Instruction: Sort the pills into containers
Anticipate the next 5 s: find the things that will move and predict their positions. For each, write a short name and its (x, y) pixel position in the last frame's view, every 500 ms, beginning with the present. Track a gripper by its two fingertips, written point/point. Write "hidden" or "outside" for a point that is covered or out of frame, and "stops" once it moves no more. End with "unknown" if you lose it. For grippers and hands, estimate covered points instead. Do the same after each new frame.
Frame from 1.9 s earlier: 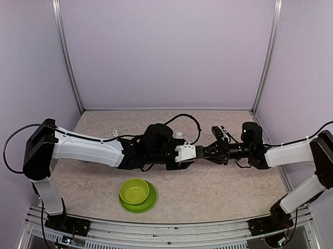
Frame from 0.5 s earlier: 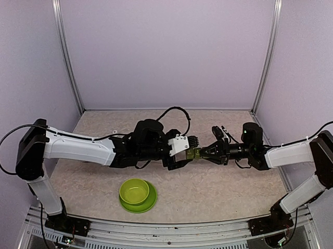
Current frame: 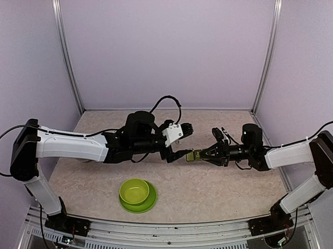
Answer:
green pill organizer: (197, 155) (196, 156) (196, 156) (195, 158) (192, 164) (190, 169) (188, 173) (193, 170) (202, 167) stops
robot's left gripper: (184, 129)/(191, 151) (183, 125)/(192, 144) (181, 129)/(190, 148) (182, 131)/(189, 150) (165, 118)/(179, 136) (155, 120)/(172, 136) (153, 127)/(170, 142) (153, 127)/(170, 142) (154, 127)/(170, 142) (154, 127)/(171, 142) (153, 125)/(171, 139)
robot's right gripper: (200, 155)/(200, 158) (200, 157)/(200, 159) (200, 156)/(200, 159) (200, 156)/(200, 158) (199, 159)/(199, 161) (195, 170)/(196, 172) (192, 170)/(194, 174) (196, 165)/(200, 170) (204, 158)/(214, 161) (212, 158)/(224, 160) (211, 168)/(222, 171)

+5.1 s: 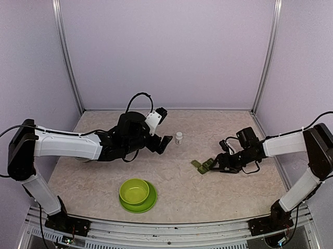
green pill organizer: (204, 166) (200, 166) (196, 166) stops
white pill bottle: (179, 139) (179, 139) (179, 139) (179, 139) (179, 139) (179, 139) (179, 139) (179, 139) (181, 136) (190, 131) (201, 128)
white bottle cap: (179, 134) (179, 134) (179, 134) (179, 134) (179, 134) (179, 134) (179, 134) (179, 134) (181, 132) (189, 127) (199, 123)
robot's left gripper: (153, 124)/(171, 138) (152, 123)/(170, 136) (149, 116)/(168, 126) (155, 119)/(172, 129) (169, 123)/(183, 134) (173, 128)/(184, 136) (176, 132)/(182, 137) (179, 134)/(182, 136) (179, 134)/(183, 136) (186, 121)/(189, 123) (201, 121)/(204, 124)
robot's right gripper: (210, 168)/(220, 171) (201, 162)/(210, 165) (195, 163)/(203, 166) (190, 158)/(198, 161) (196, 156)/(209, 158) (208, 154)/(223, 156) (213, 150)/(228, 152) (214, 154)/(229, 156) (214, 154)/(228, 155) (214, 147)/(227, 145) (219, 143)/(229, 136)

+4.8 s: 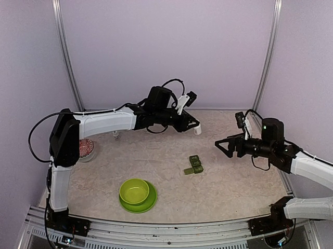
white pill bottle: (197, 129) (205, 128) (214, 131) (220, 132) (220, 133) (219, 134) (216, 138) (212, 148) (207, 154) (209, 149) (211, 143)
white bottle cap: (196, 123) (203, 122) (211, 124) (216, 125) (216, 126) (215, 127) (213, 132) (208, 141) (202, 148) (204, 143) (206, 136)
robot's left gripper: (195, 121)/(198, 124) (203, 119)/(206, 122) (210, 122)/(212, 124) (216, 123)/(217, 126) (216, 125)/(217, 128) (216, 125)/(216, 128) (204, 116)/(203, 134) (201, 126)/(196, 149) (205, 139)/(198, 156) (205, 147)/(202, 154) (205, 143)/(204, 148)
robot's right gripper: (216, 143)/(228, 139) (221, 145)/(229, 135) (222, 143)/(226, 129) (219, 138)/(219, 126) (217, 137)/(217, 130) (217, 137)/(216, 131) (216, 140)/(214, 136) (212, 150)/(209, 146) (209, 156)/(204, 153) (207, 158)/(202, 155) (205, 155)/(202, 151)

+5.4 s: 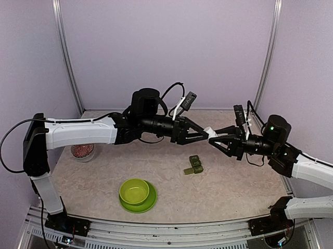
white pill bottle: (213, 137) (209, 141) (206, 141) (203, 139) (207, 135) (213, 129) (210, 131) (204, 135) (200, 137) stops
white bottle cap: (208, 131) (204, 135) (200, 135) (197, 134) (202, 129) (209, 122) (206, 124) (199, 128) (195, 130) stops
robot's left gripper: (205, 132)/(207, 136) (201, 122)/(203, 132) (208, 120)/(210, 130) (208, 121)/(211, 131) (208, 121)/(211, 131) (205, 122)/(209, 132) (201, 118)/(204, 128) (204, 119)/(206, 128) stops
robot's right gripper: (209, 141)/(210, 135) (208, 144)/(208, 139) (200, 141)/(201, 138) (198, 140)/(199, 137) (198, 137)/(200, 134) (208, 130)/(210, 127) (211, 131)/(213, 127) (197, 140)/(198, 136) (196, 139)/(197, 135) stops

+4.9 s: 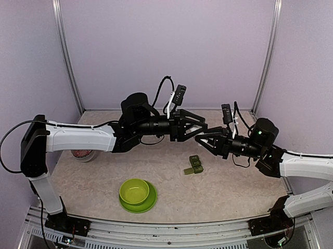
white pill bottle: (200, 137) (202, 136) (203, 135) (203, 136) (205, 136) (209, 134) (212, 134) (214, 137) (215, 140) (217, 140) (217, 143)
white bottle cap: (195, 130) (196, 127) (197, 125) (198, 124) (199, 124) hidden hidden hidden hidden hidden hidden
robot's left gripper: (204, 121)/(207, 127) (203, 120)/(206, 125) (203, 120)/(205, 123) (201, 122)/(203, 123) (199, 122)/(202, 123) (191, 117)/(194, 118) (173, 131)/(177, 133) (167, 146)/(172, 148) (164, 155)/(169, 157) (165, 157)/(170, 160) (162, 155)/(173, 161)
robot's right gripper: (196, 137)/(197, 133) (198, 135)/(200, 131) (199, 135)/(200, 131) (199, 137)/(201, 133) (201, 138)/(203, 134) (204, 136)/(206, 132) (208, 138)/(211, 133) (210, 140)/(213, 136) (212, 142)/(215, 138) stops

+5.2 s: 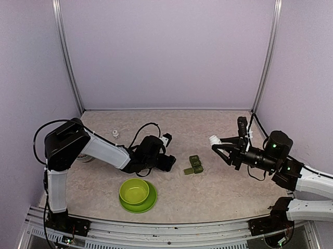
white pill bottle: (217, 144) (219, 153) (220, 161) (219, 164) (217, 168) (212, 170) (207, 170) (204, 170) stops
robot's left gripper: (161, 154)/(175, 160) (162, 141)/(180, 149) (166, 138)/(183, 146) (168, 141)/(184, 150) (167, 146)/(183, 155) (170, 149)/(184, 158) stops
robot's right gripper: (213, 146)/(216, 142) (215, 156)/(218, 151) (216, 163)/(220, 159) (215, 165)/(219, 161) (212, 168)/(216, 165) (208, 173)/(212, 170) (201, 171)/(205, 169) (199, 170)/(203, 168) (199, 172)/(203, 170) (199, 173)/(204, 171) (200, 174)/(205, 173)

